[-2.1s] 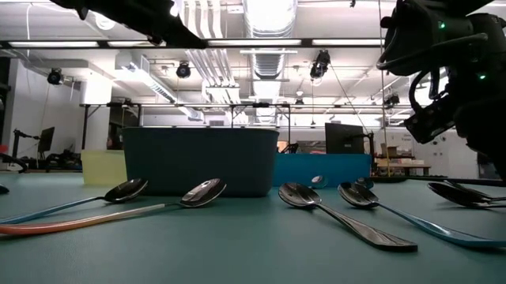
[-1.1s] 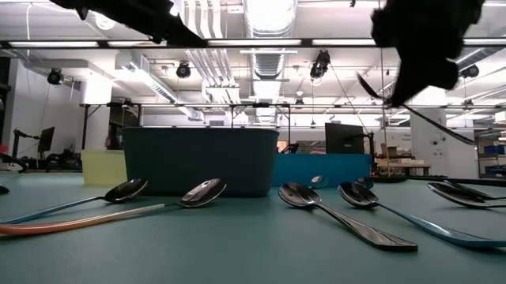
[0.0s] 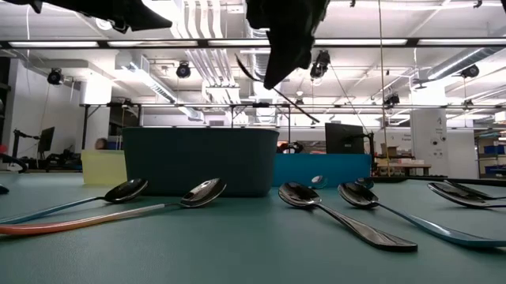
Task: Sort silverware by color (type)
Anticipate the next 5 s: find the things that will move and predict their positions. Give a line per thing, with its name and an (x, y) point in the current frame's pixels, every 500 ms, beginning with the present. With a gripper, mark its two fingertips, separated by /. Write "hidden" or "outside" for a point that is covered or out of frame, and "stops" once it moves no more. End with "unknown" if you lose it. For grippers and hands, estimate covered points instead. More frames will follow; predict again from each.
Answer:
black metal spoon: (276, 91) (252, 90) (227, 94) (220, 106) (213, 118) (208, 128) hidden hidden hidden hidden hidden
robot's left gripper: (172, 25)/(172, 25) (171, 25)/(171, 25) (171, 25)/(171, 25) (171, 25)/(171, 25) (171, 25)/(171, 25) (171, 25)/(171, 25) (171, 25)/(171, 25) (170, 40)/(170, 40) (164, 71)/(164, 71) (136, 86)/(136, 86) (54, 110)/(54, 110)
robot's right gripper: (268, 88)/(268, 88) (246, 88)/(246, 88) (223, 93)/(223, 93) (209, 116)/(209, 116) (209, 130)/(209, 130) (208, 130)/(209, 130) (215, 116)/(215, 117) (248, 94)/(249, 94) (272, 62)/(272, 63) (290, 48)/(289, 49) (289, 60)/(289, 60)

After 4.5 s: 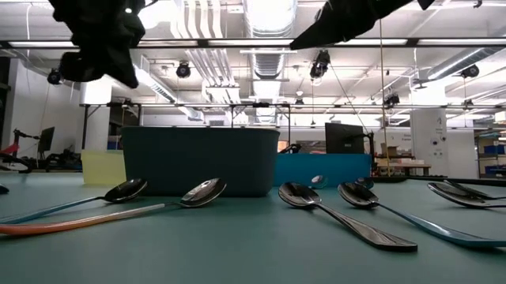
orange-handled spoon: (2, 189) (2, 189) (2, 189) (2, 189) (2, 189) (2, 188) (3, 183) (5, 174) (21, 153) (73, 114) (142, 69)
robot's left gripper: (133, 88)/(133, 88) (48, 111)/(48, 111) outside outside outside outside outside outside outside (80, 100)/(80, 100) (162, 63)/(162, 63)
robot's right gripper: (290, 48)/(290, 48) (289, 60)/(289, 60) (285, 54)/(285, 54) stops

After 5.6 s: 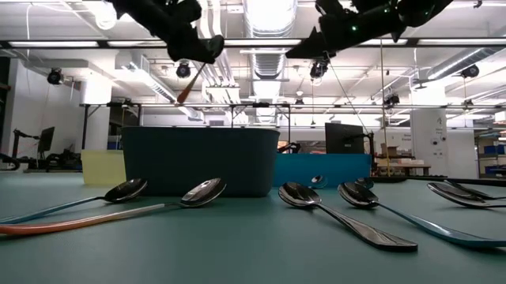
orange-handled spoon: (202, 69) (208, 80) (207, 88) (207, 95) (206, 103) (212, 97) (217, 98) (221, 101) (236, 112) (273, 126) (296, 129)
robot's left gripper: (215, 62)/(215, 62) (219, 75)/(219, 75) (211, 90)/(211, 90) (214, 102)/(214, 102) (216, 98)/(216, 98) (225, 88)/(225, 88) (226, 87)/(226, 87) (228, 85)/(228, 83) (213, 79)/(214, 77) (210, 80)/(211, 78) (209, 81)/(211, 79)
robot's right gripper: (285, 55)/(286, 56) (266, 58)/(266, 58) (242, 91)/(243, 91) (235, 96)/(235, 96) (227, 85)/(231, 87) (222, 74)/(225, 76) (222, 71)/(223, 71) (224, 74)/(224, 74) (255, 100)/(255, 100) (279, 110)/(279, 110) (316, 120)/(316, 120)

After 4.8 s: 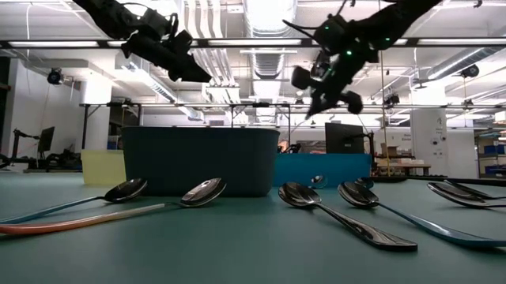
orange-handled spoon: (297, 126) (295, 134) (292, 141) (289, 148) (290, 150) (290, 151) hidden hidden hidden hidden hidden
robot's left gripper: (209, 81)/(211, 78) (209, 82)/(211, 79) (208, 82)/(210, 80) (207, 83)/(209, 81) (207, 83)/(209, 81) (207, 83)/(209, 81) (207, 84)/(208, 82) (207, 86)/(209, 82) (220, 85)/(220, 79) (226, 77)/(225, 71) (228, 59)/(225, 51)
robot's right gripper: (309, 114)/(309, 114) (308, 128)/(308, 128) (299, 138)/(299, 138) (299, 139)/(300, 139) (301, 141)/(302, 142) (300, 142)/(306, 145) (305, 143)/(312, 145) (307, 133)/(314, 135) (286, 99)/(290, 102) (311, 116)/(314, 118) (392, 145)/(394, 146)

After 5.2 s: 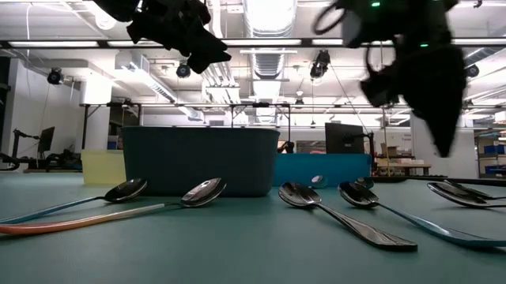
dark purple metal spoon: (488, 195) (488, 195) (488, 195) (487, 195) (479, 188) (436, 149) (361, 103) (296, 78) (251, 80) (214, 86) (208, 109)
robot's left gripper: (229, 58)/(226, 49) (230, 56)/(227, 48) (231, 55)/(228, 47) (232, 54)/(229, 46) (232, 54)/(229, 46) (232, 54)/(229, 47) (227, 56)/(223, 48) (205, 43)/(202, 37) (193, 39)/(190, 33) stops
robot's right gripper: (448, 154)/(448, 156) outside outside outside outside (427, 147)/(427, 147) (344, 94)/(344, 94) (283, 64)/(284, 64) (232, 61)/(232, 62) (206, 76)/(206, 76) (207, 107)/(207, 107)

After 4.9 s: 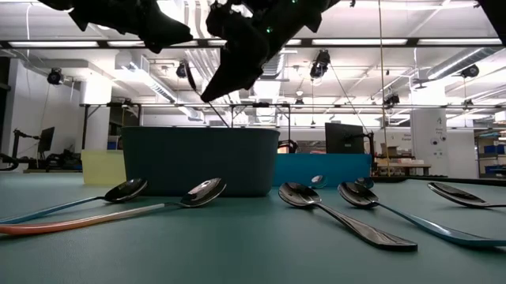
dark purple metal spoon: (208, 103) (207, 135) hidden hidden hidden hidden hidden hidden hidden hidden hidden
robot's left gripper: (192, 38)/(190, 32) (192, 39)/(190, 32) (192, 39)/(190, 32) (192, 39)/(190, 32) (192, 39)/(190, 32) (192, 39)/(190, 32) (185, 70)/(186, 68) (194, 86)/(194, 86) (192, 83)/(193, 83) (188, 86)/(190, 86) (179, 98)/(181, 98)
robot's right gripper: (205, 100)/(205, 100) (207, 132)/(207, 132) (207, 132)/(207, 132) (207, 132)/(207, 132) (207, 132)/(207, 133) (209, 128)/(209, 129) (242, 121)/(242, 121) (263, 128)/(263, 129) (270, 132)/(271, 132) (286, 144)/(287, 145) (282, 128)/(283, 129)

